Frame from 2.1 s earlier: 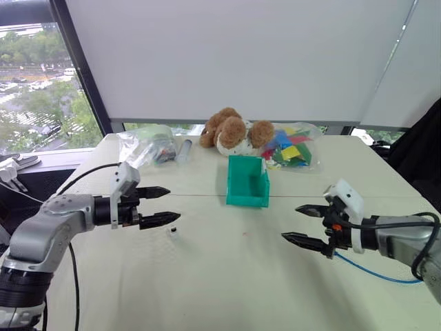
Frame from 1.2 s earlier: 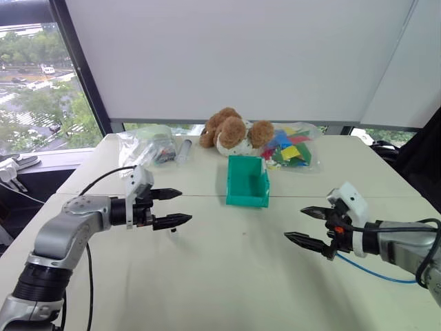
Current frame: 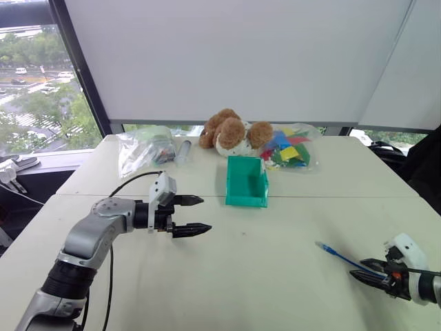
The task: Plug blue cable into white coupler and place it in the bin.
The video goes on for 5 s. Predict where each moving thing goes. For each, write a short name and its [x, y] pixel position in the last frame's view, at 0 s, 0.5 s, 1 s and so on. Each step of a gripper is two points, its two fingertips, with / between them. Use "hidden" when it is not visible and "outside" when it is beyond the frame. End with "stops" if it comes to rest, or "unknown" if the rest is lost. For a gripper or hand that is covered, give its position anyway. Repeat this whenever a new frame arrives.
blue cable: [367, 270] [346, 268] [268, 265] [267, 263] [267, 263] [267, 263] [267, 262] [268, 260] [269, 261] [273, 249] [281, 220]
left gripper: [205, 201]/[212, 227] [205, 200]/[213, 227] [205, 196]/[214, 223] [213, 223]/[214, 257] [209, 224]/[209, 257] [207, 224]/[206, 257] [205, 227]/[204, 259] [209, 227]/[207, 259] [220, 226]/[214, 257] [224, 226]/[218, 252] [228, 219]/[225, 236]
right gripper: [360, 261]/[349, 272] [320, 248]/[320, 252] [246, 258]/[245, 261] [245, 235]/[245, 267] [243, 230]/[239, 259] [235, 234]/[230, 263] [228, 229]/[222, 257] [236, 217]/[228, 243] [250, 213]/[239, 238] [256, 214]/[240, 237] [252, 212]/[235, 228]

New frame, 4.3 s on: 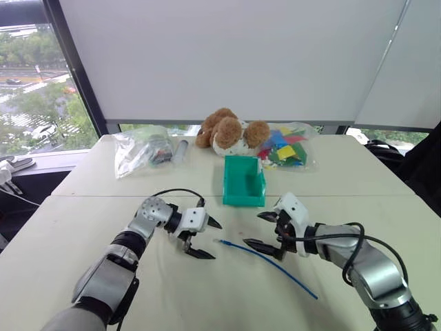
blue cable: [269, 261] [278, 232] [286, 203] [291, 179] [288, 179] [280, 171] [273, 167] [262, 164] [256, 162] [245, 162] [233, 174]
white coupler: [172, 234] [172, 234] [172, 234] [172, 234] [172, 234] [172, 234] [172, 234] [172, 234] [172, 234] [204, 240] [224, 249]
left gripper: [223, 228]/[216, 258] [227, 222]/[222, 242] [230, 215]/[228, 227] [233, 209]/[233, 214] [231, 209]/[231, 214] [230, 210]/[231, 214] [213, 212]/[215, 221] [184, 215]/[188, 233] [171, 227]/[176, 249] [212, 239]/[213, 251] [235, 251]/[234, 260]
right gripper: [257, 215]/[243, 240] [253, 213]/[237, 232] [250, 210]/[232, 223] [246, 207]/[228, 215] [239, 205]/[228, 212] [232, 206]/[228, 210] [229, 207]/[227, 210] [226, 208]/[224, 211] [225, 208]/[223, 212] [227, 209]/[226, 212] [228, 222]/[226, 225]

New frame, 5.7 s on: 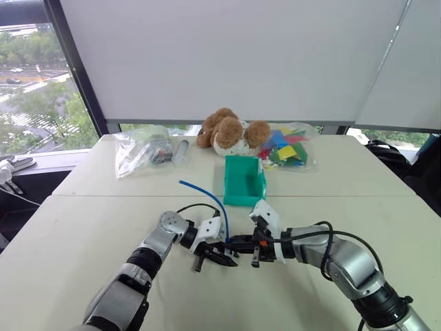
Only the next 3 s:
blue cable: [218, 203] [219, 209] [215, 217] [215, 210] [227, 171] [236, 143] [233, 162]
white coupler: [229, 254] [229, 254] [230, 254] [231, 242] [237, 210] [242, 185] [249, 192]
left gripper: [239, 257]/[238, 265] [240, 257]/[239, 265] [240, 257]/[239, 266] [230, 248]/[231, 259] [208, 222]/[213, 239] [189, 202]/[199, 224] [187, 202]/[197, 223]
right gripper: [226, 241]/[225, 246] [228, 243]/[226, 247] [228, 245]/[227, 249] [230, 233]/[229, 237] [236, 200]/[235, 203] [244, 168]/[243, 172] [261, 145]/[259, 151]

